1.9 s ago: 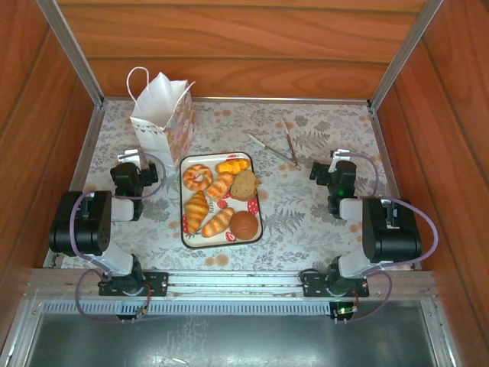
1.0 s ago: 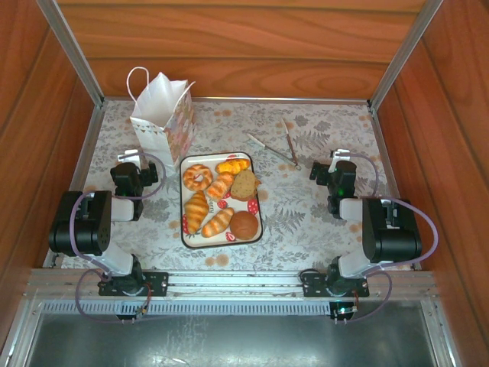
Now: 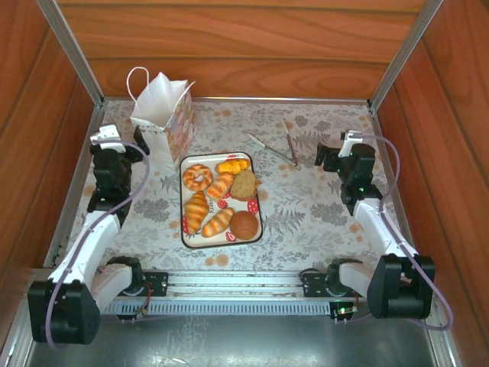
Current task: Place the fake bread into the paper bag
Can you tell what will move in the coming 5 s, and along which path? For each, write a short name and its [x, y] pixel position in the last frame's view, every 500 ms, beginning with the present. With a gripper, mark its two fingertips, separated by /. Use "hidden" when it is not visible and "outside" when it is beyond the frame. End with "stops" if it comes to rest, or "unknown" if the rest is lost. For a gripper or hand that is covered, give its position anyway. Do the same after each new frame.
white paper bag: [164, 122] [164, 122] [164, 122] [164, 122] [163, 122] [152, 122] [146, 127] [142, 132] stops
robot's left gripper: [107, 134]/[138, 128] [100, 114]/[131, 107] [97, 115]/[127, 106] [118, 101]/[140, 95] [135, 103]/[140, 101] [130, 105]/[131, 105] [117, 115]/[118, 115] [118, 122]/[119, 122] [119, 123]/[119, 123] [119, 123]/[119, 123] [123, 126]/[123, 125]
robot's right gripper: [319, 145]/[345, 148] [306, 137]/[331, 139] [281, 156]/[302, 157] [279, 159]/[299, 161] [274, 174]/[290, 177] [280, 156]/[302, 155] [283, 159]/[304, 152] [277, 156]/[296, 147] [274, 155]/[293, 146] [274, 157]/[290, 148] [281, 149]/[292, 144]

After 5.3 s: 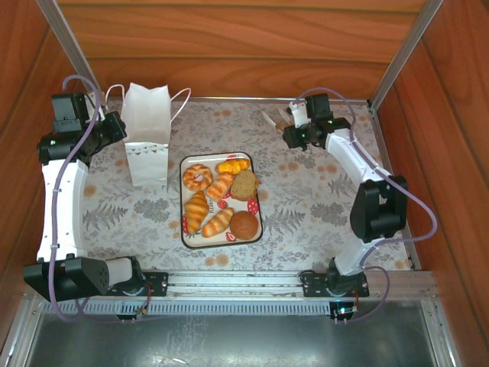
white paper bag: [147, 133] [151, 134] [156, 136] [157, 137] stops
metal tongs with white tips: [284, 128] [282, 138] [270, 166] [274, 176] [277, 186] [273, 187] [271, 182] [270, 183] [274, 179] [278, 159] [259, 109]
brown bread slice: [244, 185] [244, 185] [244, 185] [244, 185] [244, 185] [244, 185] [244, 183] [245, 181] [248, 174] [248, 144] [221, 83]
robot's left gripper: [124, 124]/[124, 124] [129, 124]/[129, 124] [134, 126]/[134, 126] [136, 128]/[137, 128] stops
robot's right gripper: [283, 138]/[295, 134] [282, 149]/[294, 146] [270, 173]/[281, 170] [276, 185]/[288, 183] [277, 191]/[287, 193] [273, 192]/[283, 194] [272, 187]/[281, 189] [269, 189]/[275, 190] [273, 188]/[277, 189] [276, 168]/[280, 168] [261, 121]/[264, 120]

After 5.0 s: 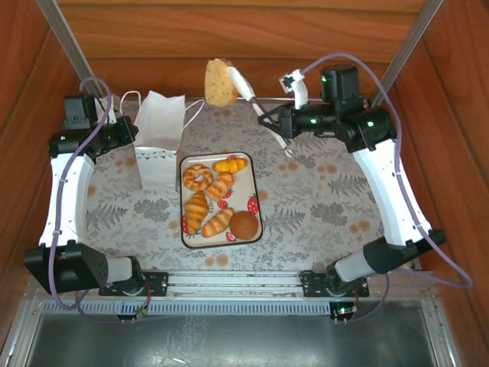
metal tongs with white tips: [259, 109] [207, 104] [196, 123] [195, 131] [193, 135] [192, 132] [200, 121] [241, 112] [268, 113] [275, 118] [270, 139]
brown bread slice: [221, 83] [171, 84] [163, 109] [164, 123] [164, 131] hidden hidden hidden hidden hidden hidden
robot's left gripper: [137, 129]/[138, 129] [137, 128]/[138, 128] [138, 128]/[138, 128] [138, 128]/[138, 128] [138, 129]/[139, 128] [139, 129]/[139, 129] [139, 129]/[139, 129] [140, 128]/[140, 128] [141, 127]/[142, 127] [144, 126]/[144, 126] [127, 132]/[141, 127]
robot's right gripper: [260, 121]/[263, 119] [212, 115]/[215, 113] [199, 132]/[202, 131] [196, 142]/[199, 141] [194, 144]/[202, 141] [194, 143]/[203, 139] [201, 130]/[210, 125] [245, 119]/[254, 117] [271, 125]/[281, 125] [274, 126]/[284, 126] [275, 141]/[285, 141]

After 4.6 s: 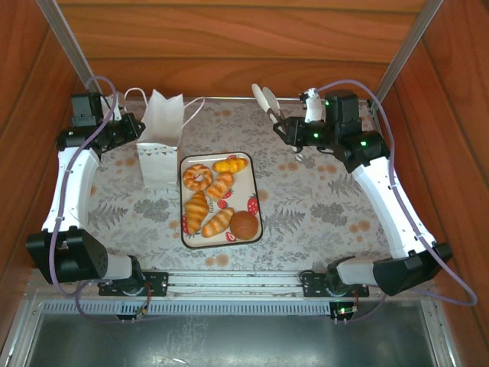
white paper bag: [160, 139] [158, 140] [156, 140] [155, 141] [155, 141] [155, 141] [153, 141] stops
metal tongs with white tips: [277, 119] [268, 144] [260, 170] [252, 185] [246, 185] [240, 186] [236, 185] [231, 185] [239, 182] [246, 178] [252, 161]
small orange striped croissant: [220, 186] [220, 186] [220, 186] [220, 186] [220, 186] [219, 186] [219, 185] [219, 183] [223, 179] [228, 174] [229, 150]
robot's left gripper: [143, 126]/[145, 125] [123, 133]/[140, 127] [112, 142]/[138, 133] [112, 147]/[137, 138] [112, 146]/[137, 137] [112, 146]/[137, 137] [112, 146]/[137, 138] [111, 145]/[137, 138] [111, 146]/[137, 139] [108, 145]/[133, 137] [103, 132]/[121, 123]
robot's right gripper: [275, 127]/[284, 128] [275, 147]/[285, 147] [263, 185]/[274, 185] [251, 193]/[264, 194] [244, 191]/[256, 192] [240, 193]/[253, 194] [236, 193]/[249, 195] [233, 191]/[246, 192] [237, 190]/[246, 190] [245, 190]/[253, 190] [252, 173]/[259, 171]

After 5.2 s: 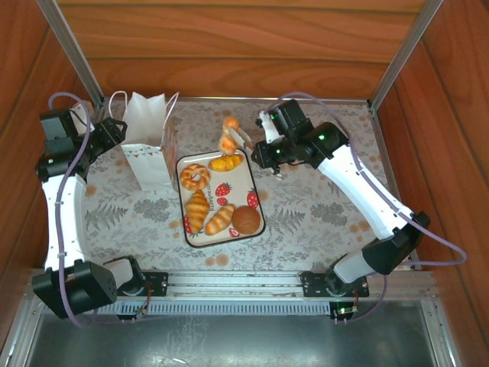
metal tongs with white tips: [254, 151] [248, 109] [223, 114] [197, 120] [171, 125] [172, 126] [173, 126] [173, 124] [183, 115] [200, 126] [217, 154]
small orange striped croissant: [228, 135] [218, 83] [192, 92] [165, 102] [139, 112] [144, 114] [148, 116] hidden hidden hidden hidden
robot's left gripper: [110, 133]/[125, 124] [116, 130]/[125, 124] [120, 130]/[124, 127] [120, 129]/[123, 127] [121, 128]/[124, 126] [122, 127]/[124, 125] [123, 126]/[125, 125] [124, 126]/[126, 124] [121, 127]/[129, 121] [110, 135]/[125, 126] [111, 151]/[128, 140]
robot's right gripper: [253, 158]/[260, 156] [248, 119]/[255, 116] [205, 112]/[212, 108] [179, 123]/[185, 119] [175, 134]/[180, 130] [179, 136]/[184, 132] [178, 137]/[188, 130] [175, 136]/[187, 127] [182, 127]/[195, 119] [217, 136]/[230, 127] [239, 170]/[253, 162]

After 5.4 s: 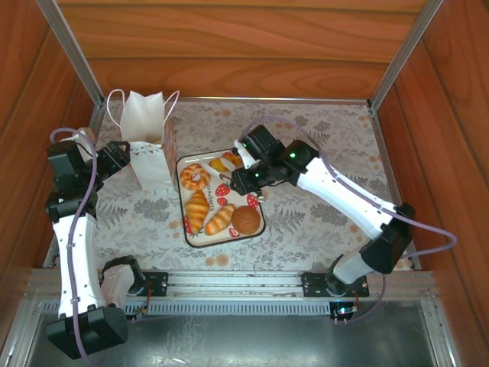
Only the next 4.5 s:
metal tongs with white tips: [231, 177] [223, 179] [217, 178] [215, 177] [215, 177] [225, 169] [238, 153] [236, 124] [200, 114] [184, 122]
ring-shaped bread: [195, 177] [195, 177] [195, 177] [195, 177] [195, 176] [200, 165] [203, 137] [194, 98] [156, 90] [142, 103]
robot's left gripper: [111, 154]/[127, 143] [109, 153]/[126, 143] [105, 152]/[123, 141] [105, 152]/[123, 141] [104, 152]/[123, 141] [101, 144]/[120, 133] [96, 134]/[116, 124] [109, 132]/[121, 124] [114, 124]/[120, 120] [115, 122]/[117, 120]
robot's right gripper: [233, 186]/[246, 181] [225, 188]/[238, 185] [217, 185]/[230, 183] [215, 186]/[227, 184] [218, 184]/[224, 183] [226, 180]/[231, 179] [238, 161]/[244, 159] [238, 135]/[244, 133] [201, 117]/[206, 114] [184, 129]/[190, 126]

